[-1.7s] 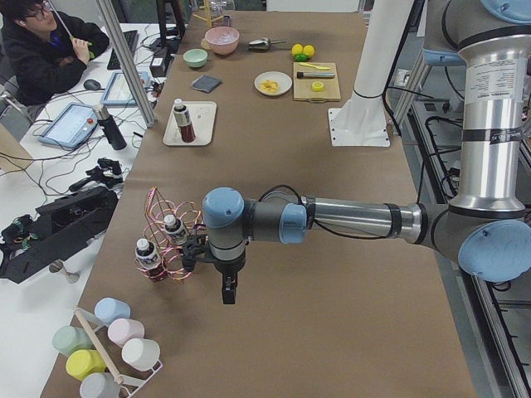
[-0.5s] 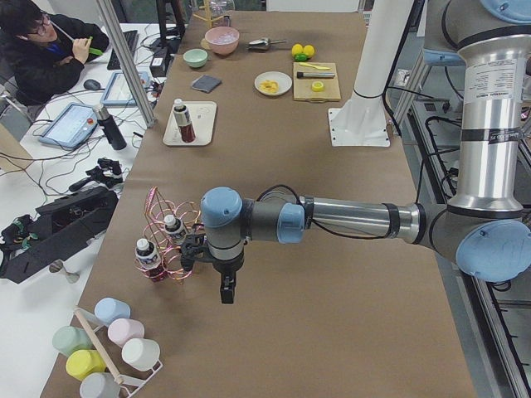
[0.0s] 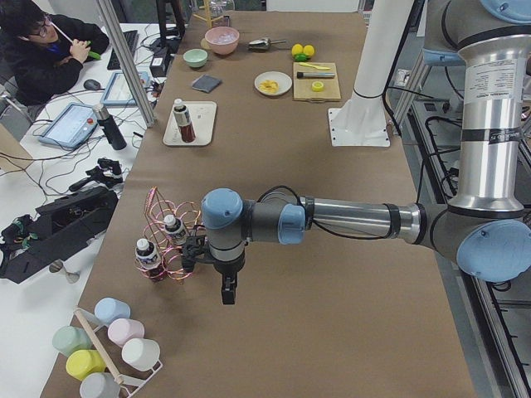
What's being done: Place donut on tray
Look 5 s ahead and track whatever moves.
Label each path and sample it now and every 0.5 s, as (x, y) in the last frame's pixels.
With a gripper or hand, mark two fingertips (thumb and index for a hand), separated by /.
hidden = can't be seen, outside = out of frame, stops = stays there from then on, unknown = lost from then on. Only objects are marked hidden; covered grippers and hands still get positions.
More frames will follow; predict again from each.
right gripper: outside outside outside outside outside outside outside outside (256, 39)/(256, 36) (262, 50)/(262, 47) (269, 65)/(269, 61)
hand on the left: (81, 41)/(89, 42) (81, 42)/(89, 43) (81, 42)/(90, 44) (83, 42)/(93, 45) (87, 43)/(97, 46) (88, 44)/(98, 47) (92, 43)/(101, 48) (97, 48)/(104, 52) (102, 52)/(108, 57) (104, 52)/(110, 56) (103, 50)/(112, 53)

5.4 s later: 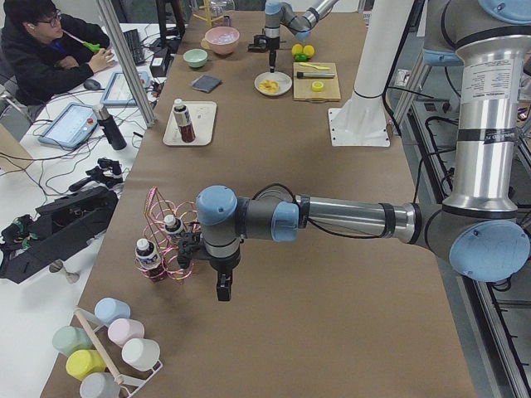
white plate with yellow donut: (273, 84) (273, 84) (273, 84) (271, 83) (259, 81) (237, 82) (214, 84) (203, 91) (198, 99) (194, 107) (194, 109)
right gripper: (272, 73)/(272, 69) (273, 74)/(273, 71) (274, 75)/(274, 73) (273, 74)/(273, 73) (264, 72)/(264, 71) (243, 74)/(243, 72) (222, 75)/(222, 73) (211, 81)/(212, 79) (206, 88)/(207, 87) (202, 94)/(203, 92) (199, 92)/(203, 89)

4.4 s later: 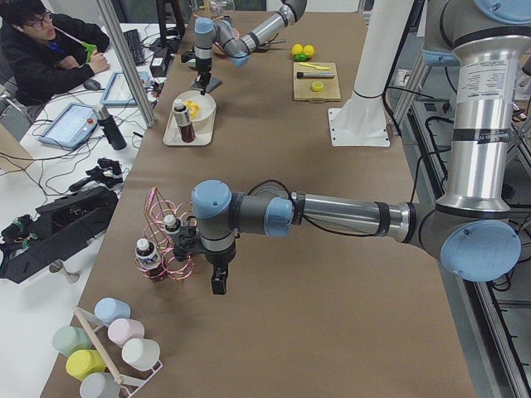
reacher stick with green handle: (61, 31) (61, 31) (62, 32) (62, 32) (59, 32) (55, 31) (53, 31) (50, 32) (58, 34) stops
left gripper: (219, 294)/(220, 282) (218, 292)/(218, 281) (216, 291)/(217, 279) (215, 290)/(216, 278) (217, 293)/(218, 282) (220, 297)/(220, 286) (223, 301)/(224, 290) (225, 303)/(226, 291) (223, 301)/(224, 290) (221, 300)/(222, 288) (220, 298)/(220, 287)
right gripper: (202, 95)/(203, 93) (199, 92)/(203, 89) (196, 90)/(203, 86) (194, 87)/(203, 82) (209, 67)/(216, 62) (223, 47)/(228, 43) (246, 34)/(249, 30) (261, 18)/(261, 15) outside outside outside
hand on the left: (94, 52)/(102, 54) (94, 52)/(103, 54) (95, 52)/(103, 54) (95, 52)/(104, 55) (95, 53)/(103, 55) (95, 53)/(102, 55) (86, 54)/(92, 56) (61, 57)/(65, 61) (56, 71)/(61, 75) (55, 77)/(60, 80) (55, 76)/(61, 80)

